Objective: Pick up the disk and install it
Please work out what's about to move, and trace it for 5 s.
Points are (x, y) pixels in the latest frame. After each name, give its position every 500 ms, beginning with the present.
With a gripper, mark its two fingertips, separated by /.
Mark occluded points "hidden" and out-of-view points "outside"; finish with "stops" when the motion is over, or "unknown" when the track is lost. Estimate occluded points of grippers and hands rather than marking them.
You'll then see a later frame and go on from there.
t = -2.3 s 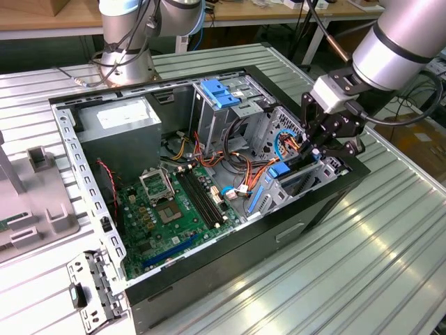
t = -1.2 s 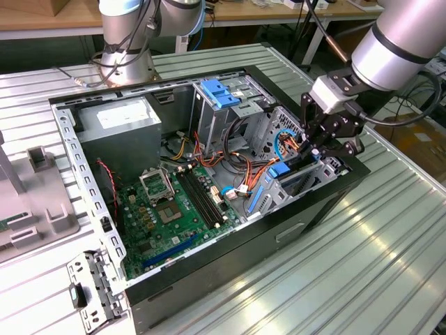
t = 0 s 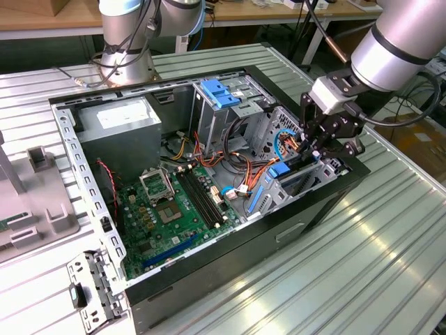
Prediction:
gripper: (304, 152)/(307, 156) (304, 149)/(309, 156) (306, 144)/(311, 151) (307, 146)/(308, 147) (308, 146)/(308, 147) (306, 148)/(307, 149) (305, 150)/(305, 151) (308, 147)/(309, 148) (314, 140)/(314, 141) (316, 136)/(317, 136) (317, 136)/(317, 136)

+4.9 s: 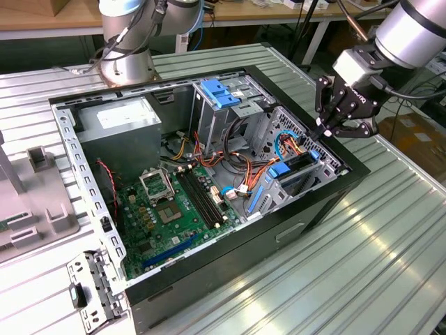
gripper: (317, 136)/(317, 136) (317, 136)/(317, 136) (315, 135)/(318, 138) (312, 130)/(321, 142) (310, 130)/(319, 141) (304, 132)/(313, 143) (300, 133)/(308, 145) (299, 133)/(308, 145) (302, 137)/(305, 141) (303, 138)/(305, 141) (303, 142)/(305, 145)

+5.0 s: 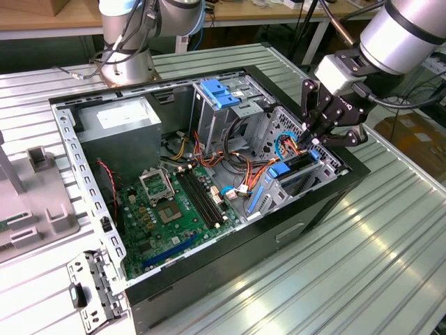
gripper: (303, 142)/(305, 145) (302, 146)/(304, 148) (299, 150)/(301, 152) (298, 152)/(300, 155) stops

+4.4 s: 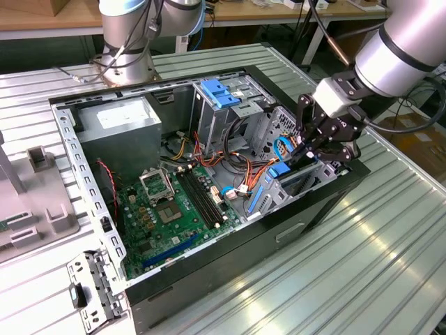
gripper: (299, 153)/(301, 156) (299, 154)/(301, 156) (297, 151)/(303, 159) (298, 148)/(305, 157) (299, 148)/(303, 153) (301, 151)/(301, 151) (301, 153)/(301, 153) (300, 154)/(300, 154) (303, 151)/(303, 151) (306, 148)/(306, 148) (309, 146)/(309, 146)

